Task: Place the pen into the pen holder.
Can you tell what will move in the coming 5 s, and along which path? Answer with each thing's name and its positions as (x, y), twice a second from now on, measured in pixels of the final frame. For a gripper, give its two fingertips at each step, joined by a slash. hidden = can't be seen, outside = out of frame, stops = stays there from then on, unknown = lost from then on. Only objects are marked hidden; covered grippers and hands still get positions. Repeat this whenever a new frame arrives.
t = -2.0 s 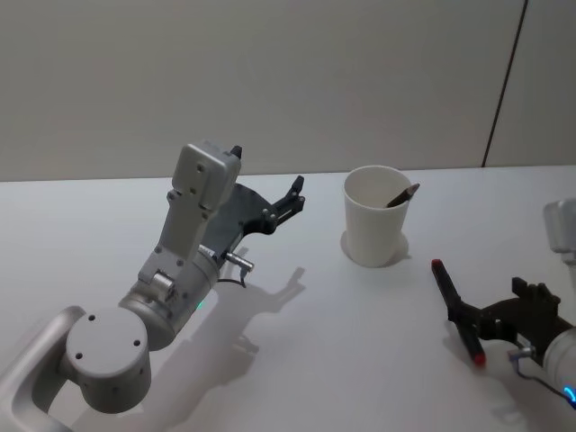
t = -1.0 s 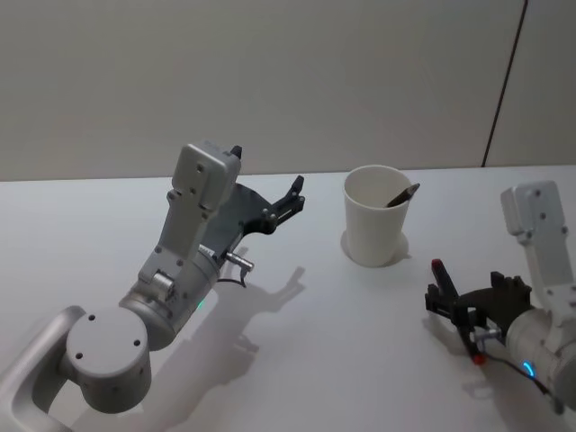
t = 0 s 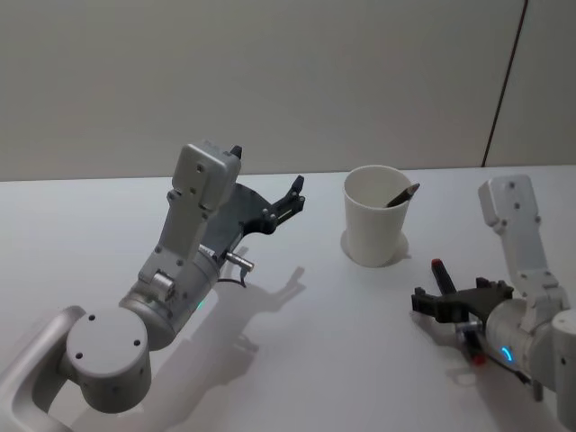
robot's right gripper: (418, 291)/(476, 280) (417, 297)/(475, 287) (419, 299)/(475, 291) (422, 300)/(473, 293) (426, 298)/(472, 292) (429, 295)/(469, 291) (431, 295)/(465, 291) (432, 293)/(460, 290) (434, 293)/(456, 290) (437, 293)/(454, 291) (440, 292)/(451, 291)

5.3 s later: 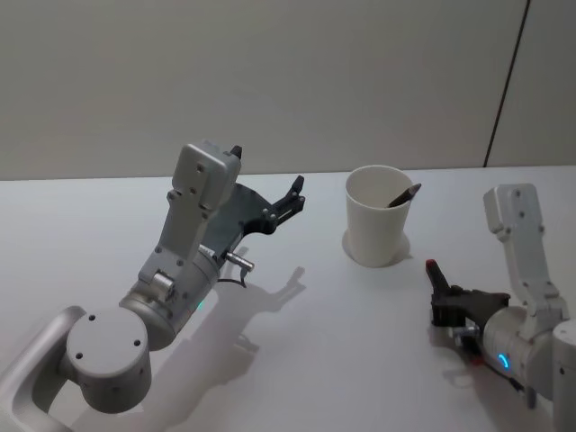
black marker pen with red ends: (454, 312) (454, 272) (454, 231) (462, 179) (448, 147) (428, 121) (407, 124) (386, 126) (368, 130) (362, 137) (372, 179)
robot's right gripper: (438, 290)/(450, 288) (437, 259)/(448, 257) (439, 211)/(451, 209) (448, 156)/(461, 154) (451, 107)/(464, 103) (413, 100)/(426, 94) (378, 101)/(390, 94) (361, 105)/(373, 99) (353, 110)/(365, 104) (347, 116)/(358, 110) (341, 122)/(358, 113)

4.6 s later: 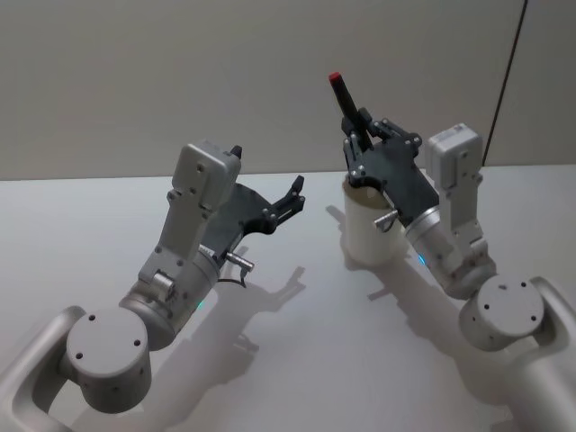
black marker pen with red ends: (361, 139) (375, 189) stops
robot's right gripper: (346, 117)/(357, 111) (338, 124)/(360, 111) (325, 131)/(372, 106) (325, 123)/(382, 95) (357, 109)/(417, 84) (404, 106)/(468, 86) (419, 132)/(482, 113) (438, 182)/(499, 163) (442, 200)/(504, 181) stops

